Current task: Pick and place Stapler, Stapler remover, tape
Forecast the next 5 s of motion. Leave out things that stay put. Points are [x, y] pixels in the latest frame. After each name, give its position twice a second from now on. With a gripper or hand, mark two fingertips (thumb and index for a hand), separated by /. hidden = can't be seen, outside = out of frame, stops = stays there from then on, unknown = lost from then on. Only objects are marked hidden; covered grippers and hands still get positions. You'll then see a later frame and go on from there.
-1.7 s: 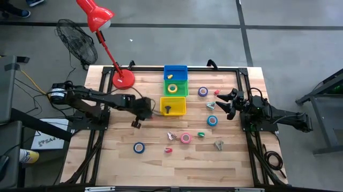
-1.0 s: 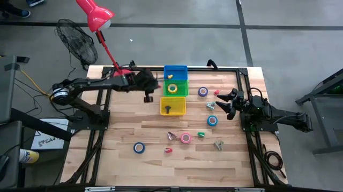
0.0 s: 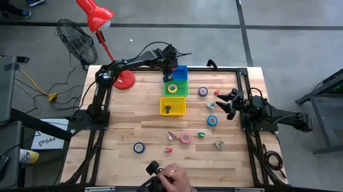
small red stapler: [173, 69] [174, 74] [179, 76] stops
robot's left gripper: [170, 69]/[170, 71] [170, 71]/[170, 74] [166, 70]/[167, 75] [148, 83]/[148, 88] [135, 106]/[137, 111] [134, 121]/[136, 126] [137, 135]/[140, 139] [136, 140]/[139, 144] [139, 142]/[142, 146] [138, 144]/[140, 149] [141, 143]/[141, 144]

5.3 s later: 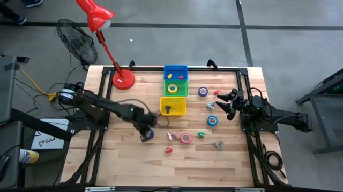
dark blue tape roll: [149, 134] [156, 106] [165, 85] [174, 81] [180, 83] [181, 86] [181, 87] stops
human hand: outside outside outside [168, 191]/[164, 190] [177, 191]/[174, 191] outside outside outside outside outside outside
robot's left gripper: [148, 129]/[148, 130] [157, 102]/[157, 103] [162, 76]/[163, 77] [176, 77]/[176, 78] [183, 78]/[182, 80] [182, 79]/[181, 82] [180, 78]/[179, 83] [185, 84]/[184, 87] [185, 87]/[185, 87] [184, 87]/[184, 87] [174, 82]/[174, 82]

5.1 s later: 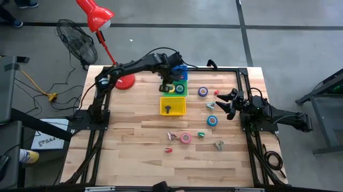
pink metal staple remover: [171, 136] [171, 136] [171, 136] [171, 136] [171, 136] [171, 136] [171, 137] [172, 135] [173, 117] [172, 102] [173, 101]
robot's left gripper: [172, 82]/[172, 82] [159, 89]/[159, 89] [157, 108]/[157, 108] [168, 128]/[164, 130] [173, 131]/[165, 134] [174, 132]/[166, 136] [173, 134]/[166, 138] [173, 134]/[170, 137] [175, 118]/[173, 121] [172, 97]/[171, 100] [173, 98]/[172, 101]

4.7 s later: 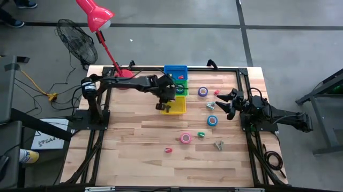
robot's left gripper: [171, 98]/[171, 101] [173, 99]/[172, 102] [175, 97]/[173, 103] [173, 96]/[171, 103] [164, 100]/[162, 108] [162, 109]/[161, 118] [160, 116]/[160, 125] [166, 131]/[165, 143] [169, 142]/[167, 154] [170, 143]/[169, 154] [170, 146]/[169, 155]

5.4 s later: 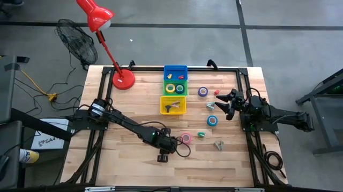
small pink stapler: hidden hidden hidden hidden hidden [173, 67] [178, 70] [177, 72] [175, 77] stops
human hand: outside outside outside outside [150, 181]/[152, 177] [153, 173]/[154, 169] [160, 167]/[161, 163] [159, 167]/[160, 163] [156, 169]/[157, 165] outside outside
robot's left gripper: [170, 147]/[169, 151] [172, 136]/[172, 139] [175, 101]/[176, 103] [171, 77]/[171, 79] [171, 70]/[171, 72] [174, 67]/[174, 69] [178, 70]/[179, 72] [176, 69]/[178, 72] [174, 64]/[176, 68] [177, 69]/[178, 74] [153, 81]/[154, 87]

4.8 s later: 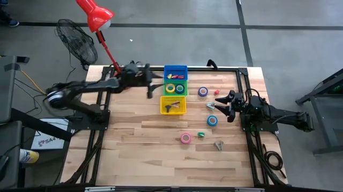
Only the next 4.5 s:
robot's left gripper: [165, 78]/[165, 84] [142, 81]/[144, 87] [138, 85]/[140, 91] [136, 88]/[138, 93] [132, 89]/[134, 94] [136, 97]/[137, 102] [139, 106]/[139, 112] stops

